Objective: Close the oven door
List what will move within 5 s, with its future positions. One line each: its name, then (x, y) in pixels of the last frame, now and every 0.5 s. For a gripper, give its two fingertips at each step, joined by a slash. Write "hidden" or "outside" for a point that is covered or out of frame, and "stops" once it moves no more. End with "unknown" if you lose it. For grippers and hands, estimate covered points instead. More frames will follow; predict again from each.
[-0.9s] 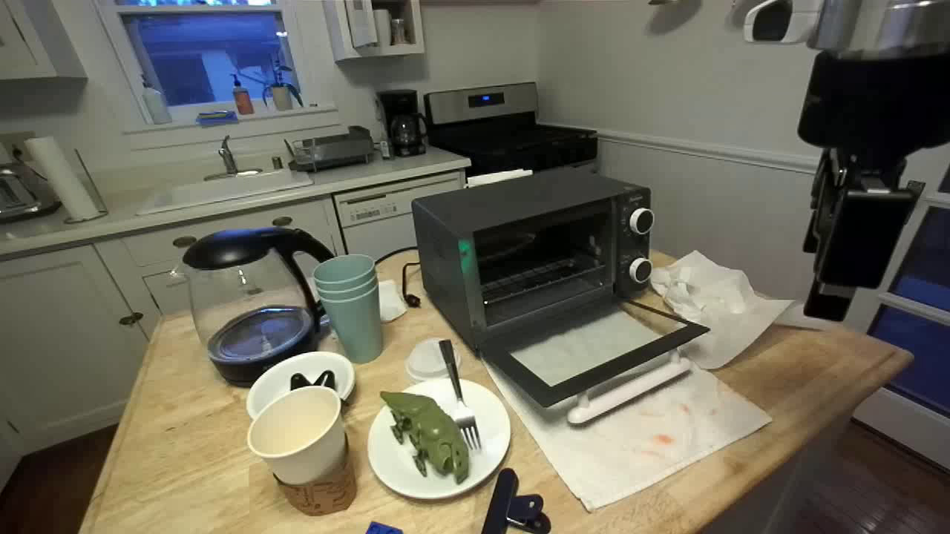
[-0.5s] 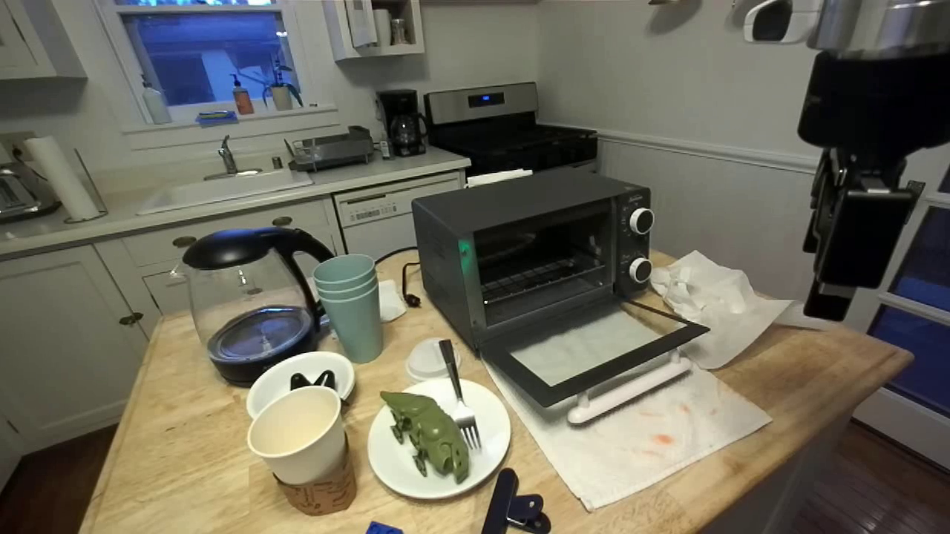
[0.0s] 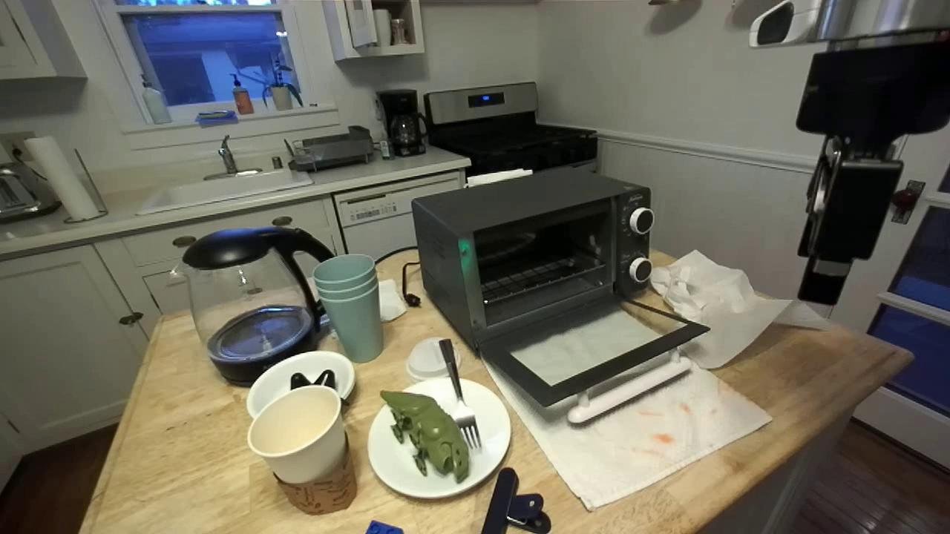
toaster oven door with white handle: (594, 359) (594, 359) (594, 359) (594, 359) (594, 359) (594, 359) (594, 359) (594, 357) (595, 355) (594, 342) (579, 306)
gripper: (809, 256)/(810, 297) (825, 275)/(824, 276) (829, 296)/(826, 275) (828, 298)/(822, 276) (798, 296)/(784, 270) (771, 314)/(764, 305) (734, 331)/(734, 330) (706, 335)/(706, 335) (691, 335)/(691, 334) (687, 315)/(687, 314) (678, 267)/(678, 266)

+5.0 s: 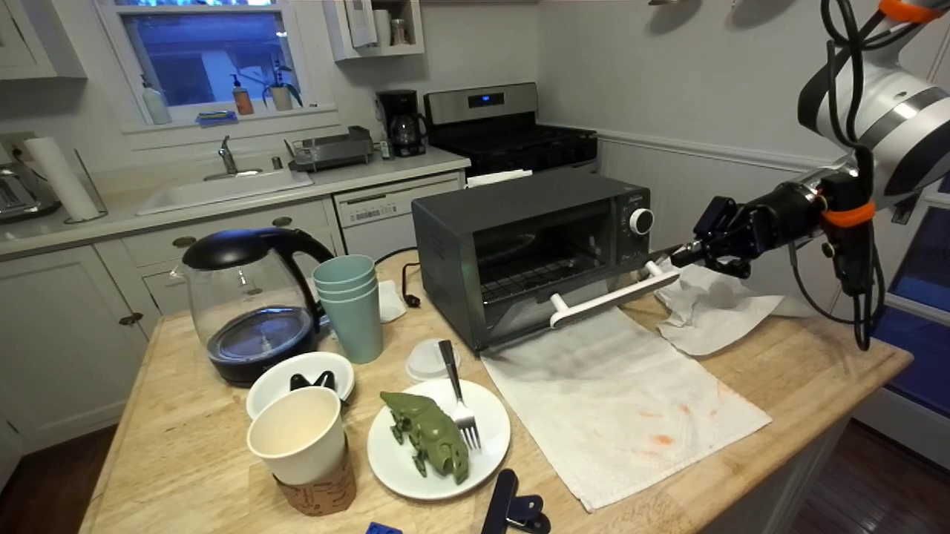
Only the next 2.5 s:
toaster oven door with white handle: (579, 306) (571, 290) (556, 281) (546, 274) stops
gripper: (678, 267)/(678, 266) (666, 241)/(665, 241) (660, 235)/(659, 234) (663, 245)/(662, 245) (696, 242)/(685, 221) (741, 205)/(702, 179)

